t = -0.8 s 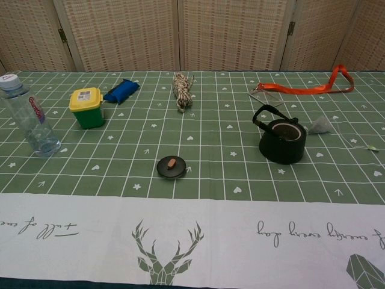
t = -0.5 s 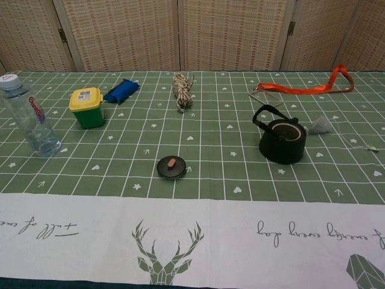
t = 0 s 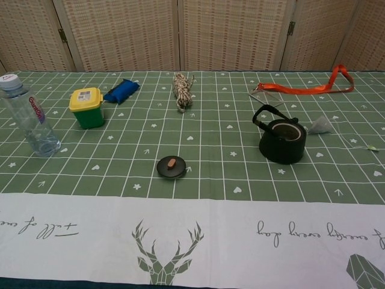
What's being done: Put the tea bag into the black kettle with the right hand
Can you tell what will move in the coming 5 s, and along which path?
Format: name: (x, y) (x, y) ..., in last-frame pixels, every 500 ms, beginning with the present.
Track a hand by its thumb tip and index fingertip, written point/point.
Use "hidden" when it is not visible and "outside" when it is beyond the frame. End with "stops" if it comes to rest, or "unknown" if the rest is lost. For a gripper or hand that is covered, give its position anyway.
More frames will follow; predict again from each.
right robot hand: outside outside outside outside (384, 151)/(379, 141) (378, 151)/(370, 141) (376, 153)/(368, 144) (376, 154)/(375, 148) (377, 154)/(379, 149) (378, 152)/(382, 149) (380, 148)/(384, 144)

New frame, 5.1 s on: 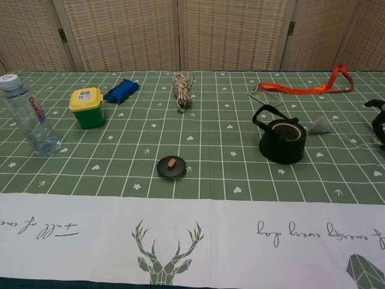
pyramid tea bag: (321, 126) (321, 126) (327, 122) (305, 99) (294, 107) (288, 116) (286, 122) (285, 133) (285, 135) stops
right robot hand: (380, 147)/(384, 143) (374, 119)/(380, 115) (361, 63)/(368, 57) (344, 29)/(350, 23) (323, 26)/(328, 20) (311, 41)/(315, 36) (311, 55)/(315, 50) (314, 86)/(317, 81) (329, 98)/(333, 93) (356, 125)/(315, 86) (376, 141)/(322, 89)

